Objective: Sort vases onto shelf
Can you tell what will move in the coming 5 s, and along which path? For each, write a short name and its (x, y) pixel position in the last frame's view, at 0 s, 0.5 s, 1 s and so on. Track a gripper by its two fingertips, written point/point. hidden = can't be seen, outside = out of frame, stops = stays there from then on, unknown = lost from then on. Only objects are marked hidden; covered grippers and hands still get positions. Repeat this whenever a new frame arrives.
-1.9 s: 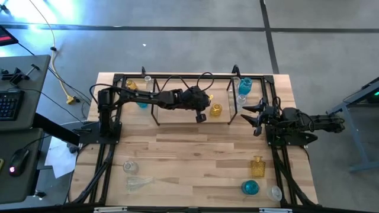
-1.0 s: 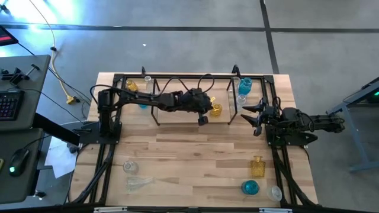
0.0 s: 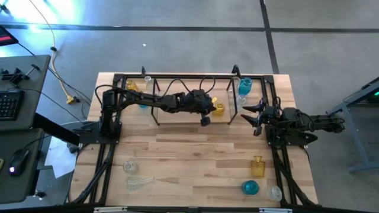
robot's left gripper: (216, 110)/(216, 110) (217, 110)/(217, 110) (213, 97)/(213, 97) (213, 99)/(213, 99) (215, 101)/(215, 101) (217, 104)/(217, 104) (217, 105)/(217, 105) (217, 103)/(217, 103) (212, 94)/(212, 94) (186, 95)/(186, 95) (149, 98)/(149, 98)

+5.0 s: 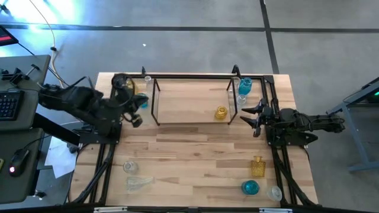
robot's left gripper: (149, 98)/(149, 98) (140, 108)/(140, 108) (139, 116)/(139, 116) (138, 117)/(139, 118) (137, 113)/(138, 115) stops
robot's right gripper: (240, 117)/(241, 110) (241, 115)/(242, 109) (241, 114)/(242, 108) (246, 109)/(247, 102) (246, 102)/(250, 96) (246, 110)/(248, 103) (250, 106)/(252, 99) (251, 105)/(253, 98) (243, 90)/(247, 83) (255, 94)/(260, 88) (253, 93)/(257, 87)

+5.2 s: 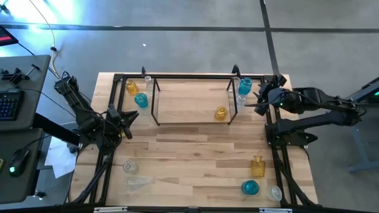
robot's right gripper: (253, 92)/(257, 86) (253, 93)/(258, 85) (248, 91)/(255, 82) (248, 89)/(256, 81) (245, 91)/(253, 84) (240, 95)/(248, 88) (238, 102)/(245, 95) (240, 98)/(247, 92) (240, 98)/(245, 94) (239, 100)/(243, 97) (238, 103)/(243, 98)

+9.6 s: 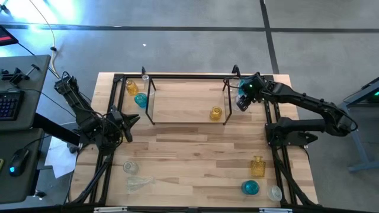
small clear glass vase: (239, 102) (240, 102) (241, 103) (242, 108) (243, 113) stops
robot's right gripper: (240, 98)/(244, 94) (241, 97)/(243, 95) (243, 99)/(245, 97) (248, 99)/(250, 97) (246, 106)/(248, 104) (245, 109)/(247, 106) (244, 109)/(247, 106) (243, 110)/(248, 104) (241, 111)/(247, 106) stops

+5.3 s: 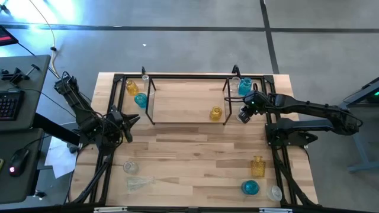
small clear glass vase: (243, 114) (245, 115) (243, 101) (242, 87) (217, 94) (203, 100) (195, 106) (183, 110) (177, 110) stops
robot's right gripper: (242, 109)/(244, 106) (244, 109)/(247, 107) (254, 92)/(257, 90) (241, 81)/(244, 78) (210, 88)/(212, 84) (197, 101)/(198, 97) (192, 107)/(193, 103) (181, 107)/(181, 103) (169, 107)/(169, 103) (170, 108)/(170, 105) (172, 109)/(172, 106)

